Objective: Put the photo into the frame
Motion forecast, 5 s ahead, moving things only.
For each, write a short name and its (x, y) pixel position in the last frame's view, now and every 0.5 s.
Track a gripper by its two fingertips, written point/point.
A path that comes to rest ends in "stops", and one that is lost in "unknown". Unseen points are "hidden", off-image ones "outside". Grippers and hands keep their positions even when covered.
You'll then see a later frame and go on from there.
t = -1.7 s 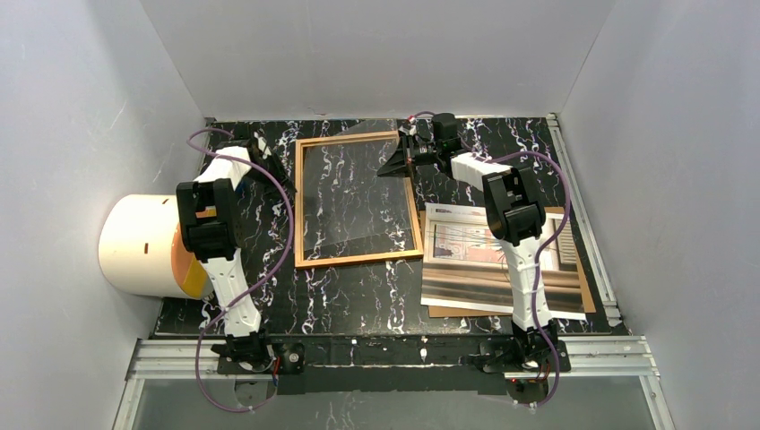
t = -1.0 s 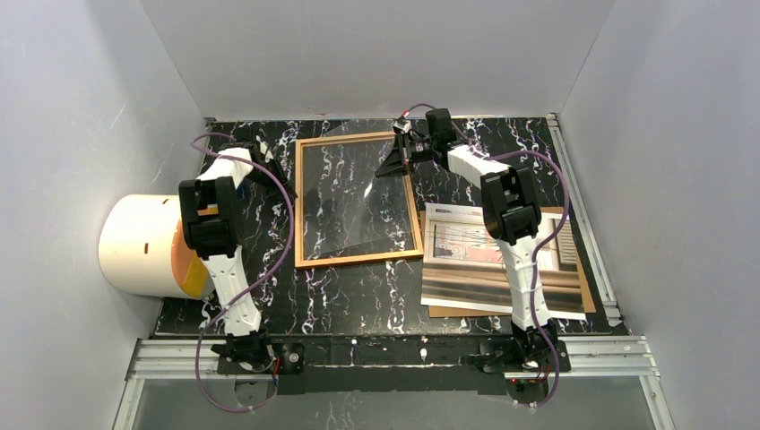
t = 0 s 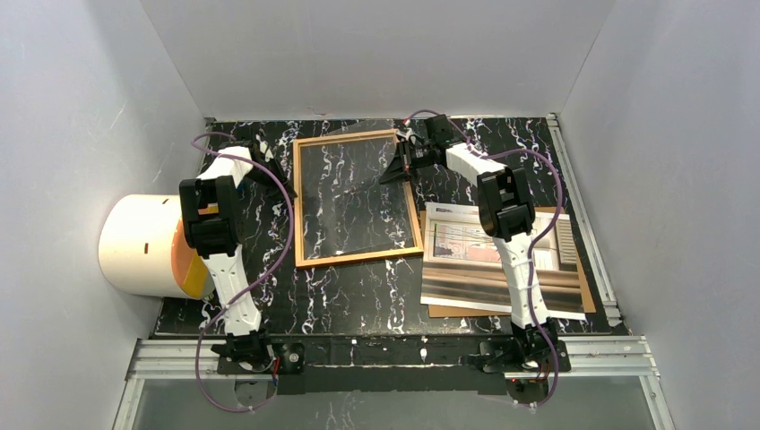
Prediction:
robot's left gripper: (293, 199)/(297, 196) (293, 199)/(297, 196) (294, 199)/(298, 196) (294, 199)/(298, 196) (293, 199)/(298, 196) (293, 199)/(298, 196) (293, 199)/(298, 195) (293, 199)/(299, 195) (283, 195)/(294, 186) (301, 190)/(324, 176) (358, 231)/(384, 223)
robot's right gripper: (378, 181)/(378, 181) (380, 188)/(380, 188) (378, 187)/(379, 188) (374, 185)/(381, 193) (373, 181)/(387, 194) (381, 182)/(396, 194) (395, 172)/(408, 179) (392, 191)/(403, 196) (401, 170)/(417, 177) (466, 201)/(491, 217) (487, 250)/(514, 270)

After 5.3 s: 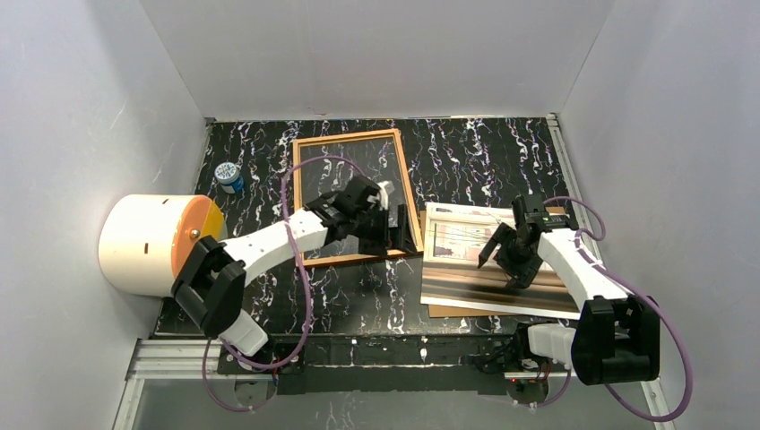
photo print: (500, 258) (500, 258) (503, 258) (508, 255) (514, 253) (515, 253) (514, 246) (491, 225) (464, 204) (450, 196) (439, 191)
robot's left gripper: (389, 255)/(415, 250) (410, 292)/(435, 289) (429, 299)/(444, 292) (438, 292)/(447, 287) (444, 292)/(454, 282) (454, 286)/(460, 280) (458, 275)/(458, 275) (437, 206)/(437, 206) (411, 181)/(411, 181) (405, 176)/(405, 176) (399, 175)/(401, 171)
robot's right gripper: (481, 265)/(507, 285) (476, 276)/(500, 295) (474, 275)/(498, 294) (473, 274)/(496, 293) (470, 279)/(491, 297) (466, 280)/(486, 298) (467, 258)/(489, 277) (470, 187)/(497, 192) (426, 213)/(450, 192) (432, 214)/(444, 201) (441, 203)/(441, 203)

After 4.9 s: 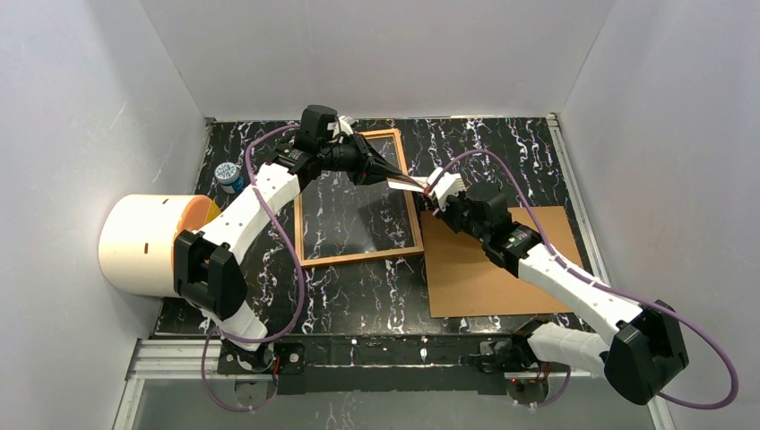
photo print: (442, 194) (428, 177) (422, 147) (375, 147) (346, 168) (377, 179) (395, 153) (412, 137) (394, 160) (382, 180) (371, 191)
robot's left gripper: (400, 173)/(401, 172) (377, 155)/(395, 127) (289, 143)/(319, 120) (268, 175)/(303, 156) (260, 192)/(286, 177) (282, 197)/(304, 183) (287, 196)/(308, 182) (286, 197)/(308, 183) (280, 200)/(300, 189) (279, 202)/(293, 194) (289, 201)/(299, 195)
robot's right gripper: (440, 204)/(440, 204) (440, 188)/(440, 188) (422, 164)/(422, 164) (377, 136)/(377, 136) (359, 161)/(359, 161) (407, 173)/(407, 173) (418, 121)/(418, 121) (435, 115)/(435, 115) (393, 135)/(393, 135) (393, 152)/(393, 152) (401, 174)/(401, 174)

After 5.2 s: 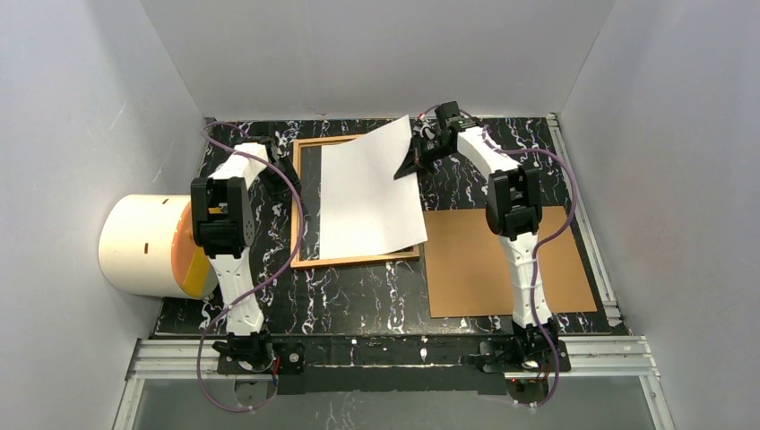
photo print: (368, 194) (359, 196) (350, 198) stops
robot's left gripper: (289, 201)/(299, 195) (290, 199)/(296, 195) (291, 199)/(296, 196) (291, 199)/(295, 196) (291, 199)/(296, 196) (287, 194)/(296, 188) (295, 183)/(313, 172) (370, 231)/(398, 223) (404, 275)/(434, 271) (428, 300)/(455, 296) (431, 239)/(464, 241)
robot's right gripper: (395, 177)/(395, 177) (385, 186)/(385, 186) (375, 190)/(375, 190) (376, 191)/(376, 191) (367, 183)/(380, 193) (382, 175)/(402, 185) (442, 160)/(470, 173) (504, 230)/(531, 253) (496, 255)/(521, 280) (487, 256)/(509, 280) (490, 236)/(509, 261)

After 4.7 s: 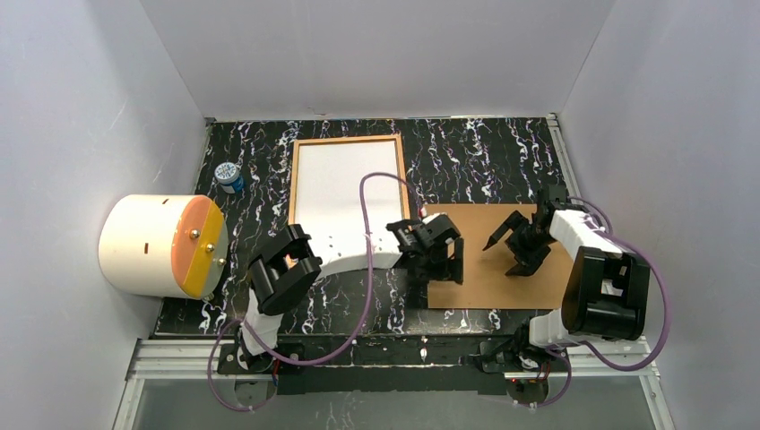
wooden picture frame: (349, 198) (349, 198) (349, 198) (349, 198) (349, 198) (349, 198) (349, 198) (345, 198) (332, 196) (326, 198) (324, 198)
photo print: (349, 198) (349, 198) (349, 198) (349, 198) (349, 198) (349, 198) (349, 198) (345, 198) (332, 196) (326, 198) (324, 198)
brown backing board: (502, 254) (502, 254) (502, 254) (503, 255) (503, 255) (503, 255) (502, 253) (493, 238) (475, 213) (469, 208) (464, 209)
robot's left gripper: (430, 282)/(459, 280) (423, 206)/(453, 210) (430, 202)/(454, 210) (431, 205)/(451, 213) (430, 204)/(452, 214) (431, 203)/(453, 213) (433, 203)/(454, 211) (425, 198)/(442, 204) (400, 195)/(416, 200) (393, 220)/(408, 221) (391, 227)/(407, 226)
robot's right gripper: (486, 248)/(507, 272) (486, 249)/(501, 278) (477, 271)/(487, 305) (475, 272)/(486, 305) (480, 269)/(496, 300) (474, 279)/(493, 310) (468, 278)/(485, 309) (464, 268)/(484, 297) (472, 235)/(495, 257) (487, 223)/(508, 246) (488, 222)/(506, 246)

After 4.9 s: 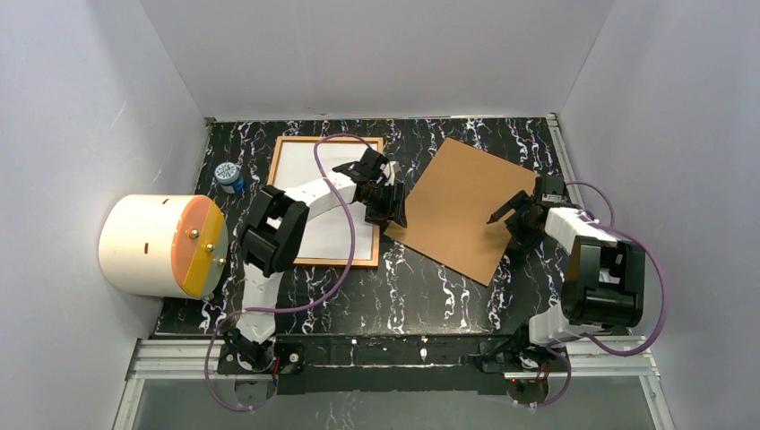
brown backing board: (464, 209) (462, 208) (444, 211) (435, 213) (435, 213) (436, 211) (443, 204) (447, 198) (449, 184) (450, 155) (457, 167)
robot's left gripper: (392, 227)/(407, 226) (388, 219)/(404, 217) (366, 222)/(383, 221) (355, 227)/(376, 226) (351, 224)/(367, 222) (357, 230)/(369, 225) (364, 209)/(371, 204) (384, 201)/(388, 197) (384, 192)/(384, 192) (389, 149)/(389, 149) (423, 160)/(423, 160)
robot's right gripper: (488, 222)/(506, 246) (484, 226)/(501, 250) (463, 230)/(480, 253) (455, 230)/(471, 254) (454, 231)/(471, 254) (454, 231)/(470, 254) (454, 231)/(470, 254) (451, 231)/(468, 254) (453, 232)/(472, 255) (472, 193)/(495, 217) (478, 132)/(497, 161)

